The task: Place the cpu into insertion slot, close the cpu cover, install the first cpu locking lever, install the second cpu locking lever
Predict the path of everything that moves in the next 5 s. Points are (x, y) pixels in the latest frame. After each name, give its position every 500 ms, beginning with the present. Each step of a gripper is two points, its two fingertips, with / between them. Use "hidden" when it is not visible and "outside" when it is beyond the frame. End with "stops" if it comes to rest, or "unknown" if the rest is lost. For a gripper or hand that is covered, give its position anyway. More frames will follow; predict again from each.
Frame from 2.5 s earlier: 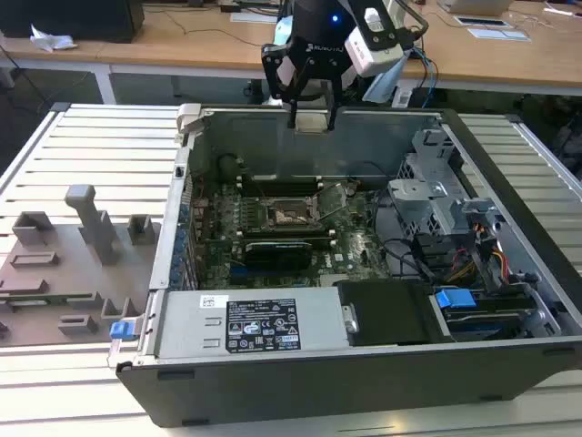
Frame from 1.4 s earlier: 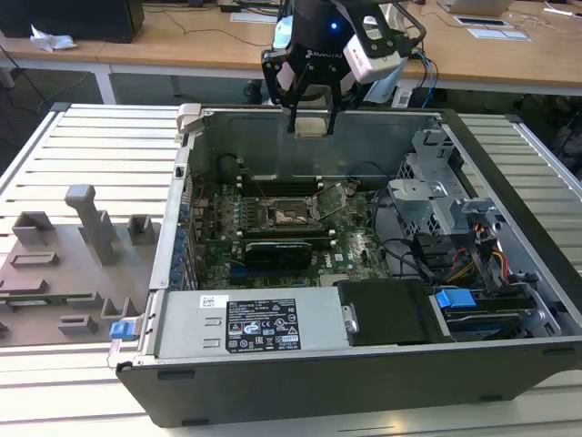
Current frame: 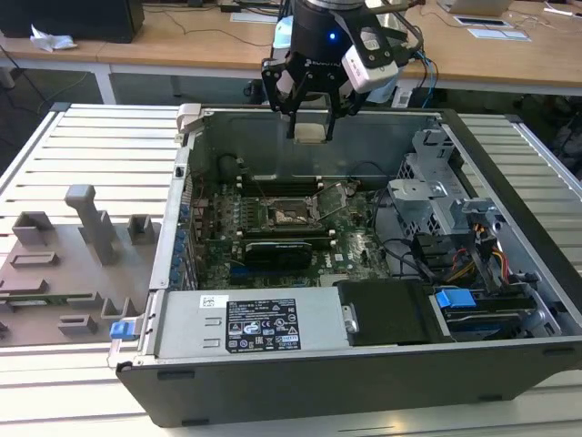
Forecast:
silver square CPU: (310, 133) (310, 135) (309, 137) (309, 139) (309, 142) (308, 144) (308, 146) (308, 148) (308, 150) stops
gripper: (325, 138)/(293, 136) (324, 140)/(293, 139) (324, 142)/(293, 140) (324, 143)/(293, 142) (323, 146)/(293, 145) (323, 148)/(292, 147) (323, 151)/(292, 149) (322, 153)/(292, 151) stops

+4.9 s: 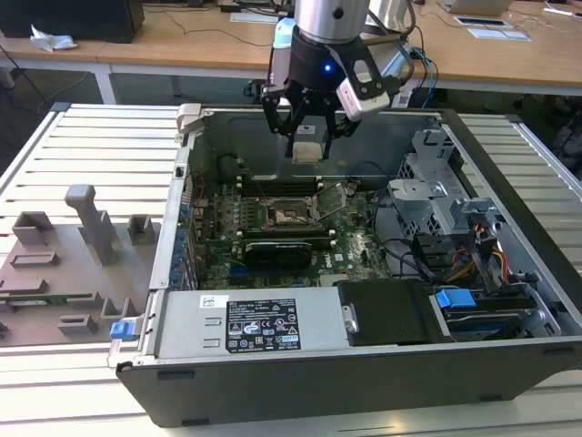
silver square CPU: (307, 153) (307, 154) (307, 156) (306, 157) (306, 159) (306, 161) (306, 162) (306, 164) (306, 166) stops
gripper: (322, 156)/(292, 155) (322, 157)/(292, 156) (321, 159)/(291, 158) (321, 161)/(291, 160) (321, 162)/(291, 161) (321, 164)/(291, 163) (320, 166)/(291, 165) (320, 168)/(291, 166) (320, 169)/(291, 168) stops

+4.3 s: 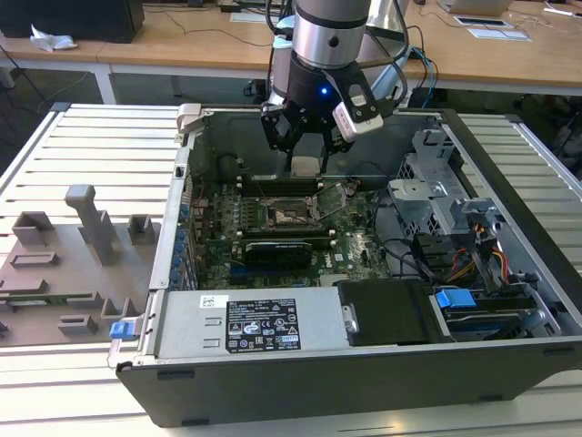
silver square CPU: (306, 167) (305, 169) (305, 171) (305, 173) (304, 175) (304, 176) (302, 181) stops
gripper: (320, 170)/(291, 169) (319, 172)/(290, 171) (319, 174)/(290, 173) (319, 176)/(290, 175) (319, 178)/(290, 177) (318, 180)/(289, 179) (316, 184)/(288, 184) stops

